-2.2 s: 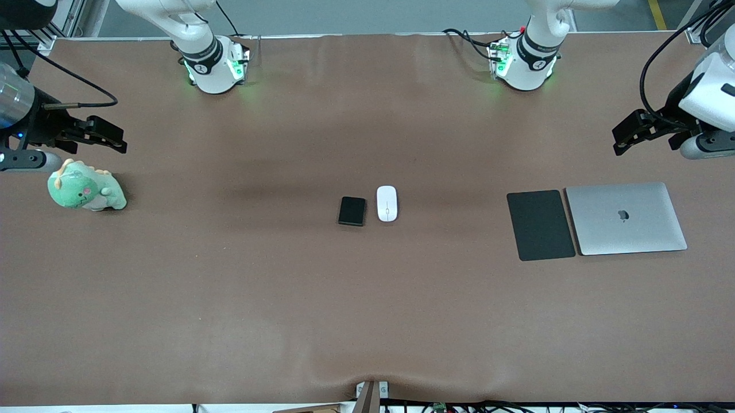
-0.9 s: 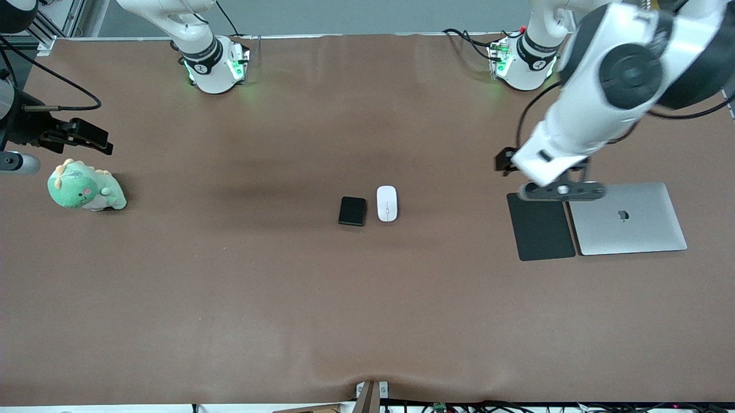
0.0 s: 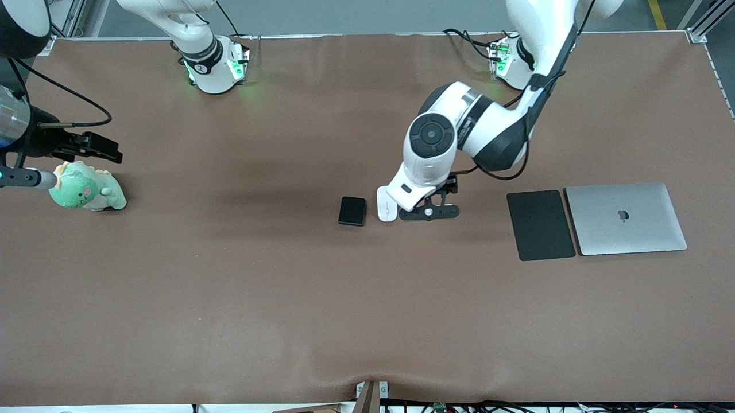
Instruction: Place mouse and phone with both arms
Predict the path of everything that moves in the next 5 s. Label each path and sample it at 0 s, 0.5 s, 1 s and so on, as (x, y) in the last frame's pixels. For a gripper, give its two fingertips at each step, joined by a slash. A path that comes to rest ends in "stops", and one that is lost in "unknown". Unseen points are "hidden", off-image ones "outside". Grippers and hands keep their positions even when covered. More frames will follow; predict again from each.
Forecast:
robot's left gripper: (403, 197)/(438, 195) (378, 200)/(410, 201) (374, 204)/(405, 205) (376, 207)/(406, 206) (374, 210)/(403, 209) (373, 208)/(401, 205) (375, 205)/(399, 203) (380, 203)/(399, 201) (403, 206)/(423, 204) (469, 221)/(491, 219) (518, 216)/(540, 214)
robot's right gripper: (78, 159)/(121, 160) (99, 178)/(140, 178) (105, 181)/(145, 181) (124, 180)/(163, 178) (154, 184)/(194, 184) (176, 189)/(214, 191) (214, 194)/(251, 199) (228, 207)/(264, 211) (268, 212)/(302, 216) (312, 217)/(343, 219) (322, 219)/(352, 225)

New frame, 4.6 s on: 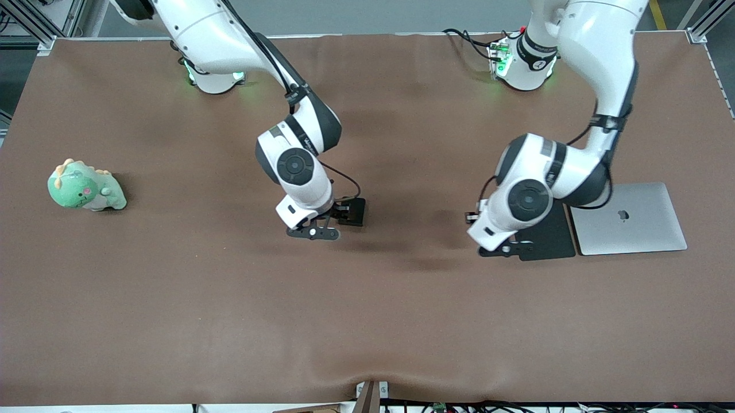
small black phone: (353, 211) (353, 211) (353, 211) (353, 211) (353, 211) (305, 217) (237, 226) (178, 230) (142, 225) (138, 215) (143, 213)
robot's left gripper: (479, 221)/(501, 219) (524, 215)/(545, 213) (536, 217)/(557, 215) (532, 220)/(553, 218) (530, 225)/(552, 223) (540, 232)/(573, 229) (589, 220)/(632, 216) (624, 184)/(676, 179) (634, 160)/(690, 155) (624, 139)/(676, 135) (620, 135)/(672, 132)
robot's right gripper: (315, 217)/(346, 219) (324, 220)/(353, 225) (336, 217)/(365, 221) (337, 217)/(366, 220) (339, 218)/(364, 220) (336, 224)/(360, 227) (238, 236)/(266, 243) (155, 240)/(181, 246) (127, 233)/(152, 235) (126, 222)/(150, 224) (131, 218)/(154, 219)

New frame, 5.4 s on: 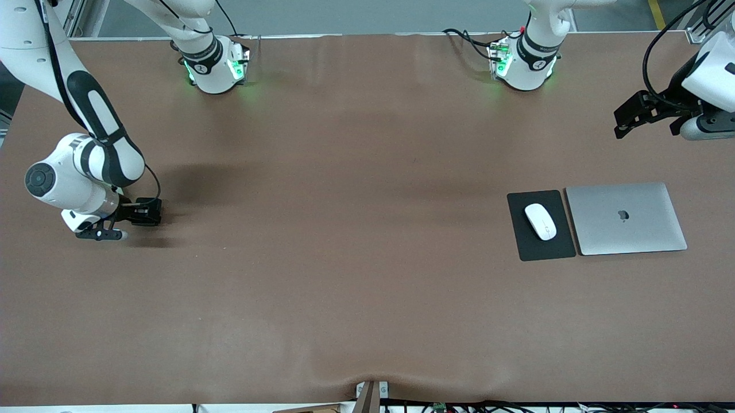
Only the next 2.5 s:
robot's left gripper: (619, 135)/(670, 131) (619, 135)/(670, 131) (619, 135)/(670, 131) (621, 135)/(672, 131) (632, 135)/(684, 130) (635, 131)/(687, 126)
robot's right gripper: (134, 219)/(157, 220) (133, 220)/(161, 220) (119, 222)/(148, 222) (95, 214)/(129, 213) (61, 194)/(102, 191) (70, 155)/(114, 154)

